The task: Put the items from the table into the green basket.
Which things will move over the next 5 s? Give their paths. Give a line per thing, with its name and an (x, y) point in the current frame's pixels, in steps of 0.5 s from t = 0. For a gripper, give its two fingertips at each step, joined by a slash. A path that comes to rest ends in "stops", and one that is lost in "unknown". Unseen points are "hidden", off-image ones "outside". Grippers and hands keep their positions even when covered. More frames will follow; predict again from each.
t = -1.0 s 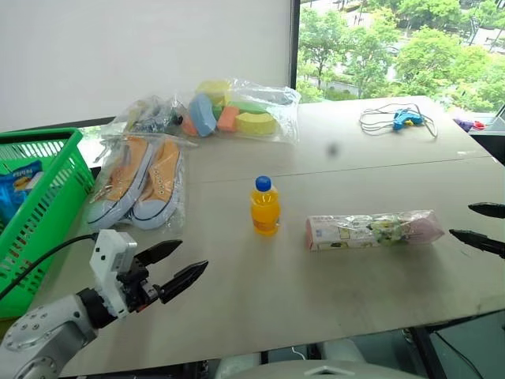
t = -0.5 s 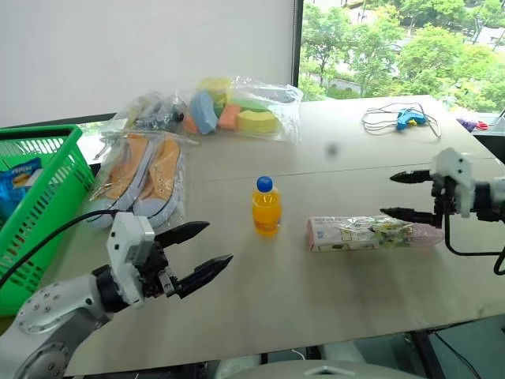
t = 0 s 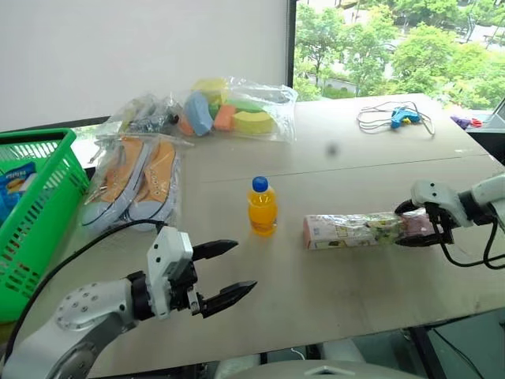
pink plastic-wrapped box: (374, 231) (376, 223) (367, 173) (292, 141) (282, 153) (243, 154) (115, 119) (2, 170) hidden (8, 177) (13, 186)
orange juice bottle with blue cap: (265, 208) (265, 208) (268, 208) (265, 208) (265, 208) (265, 208) (268, 207) (277, 207) (276, 207) (272, 208) (251, 209)
left gripper: (238, 243)/(257, 282) (253, 249)/(273, 292) (265, 195)/(290, 225) (273, 159)/(293, 180) (283, 177)/(305, 198) (253, 157)/(277, 170) (146, 107)/(168, 106) outside outside (67, 121)/(98, 119) (235, 196)/(256, 217)
right gripper: (395, 212)/(395, 242) (401, 212)/(398, 232) (386, 207)/(382, 218) (320, 204)/(313, 218) (313, 216)/(306, 233) (302, 211)/(296, 232) (272, 160)/(268, 195) (231, 110)/(216, 146) (214, 106)/(202, 145) (256, 128)/(246, 166) (315, 150)/(302, 183)

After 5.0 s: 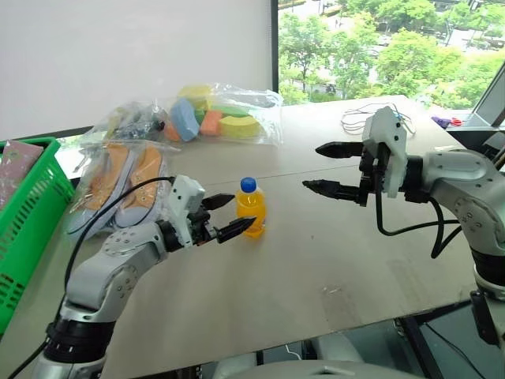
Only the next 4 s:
pink plastic-wrapped box: (13, 186) (13, 186) (14, 186) (32, 173) (36, 171) (38, 171) (38, 171) hidden (42, 170)
orange juice bottle with blue cap: (251, 209) hidden hidden hidden hidden (19, 251) (19, 251) hidden hidden
left gripper: (235, 196)/(256, 217) outside outside outside outside (3, 98)/(23, 99) (22, 95)/(76, 99) (64, 91)/(114, 101) (110, 91)/(155, 103)
right gripper: (315, 150)/(302, 183) (260, 130)/(249, 171) (204, 109)/(195, 159) (169, 109)/(161, 164) (176, 108)/(167, 161) (182, 106)/(170, 155) (187, 99)/(172, 144) (205, 99)/(188, 139) (252, 99)/(233, 128)

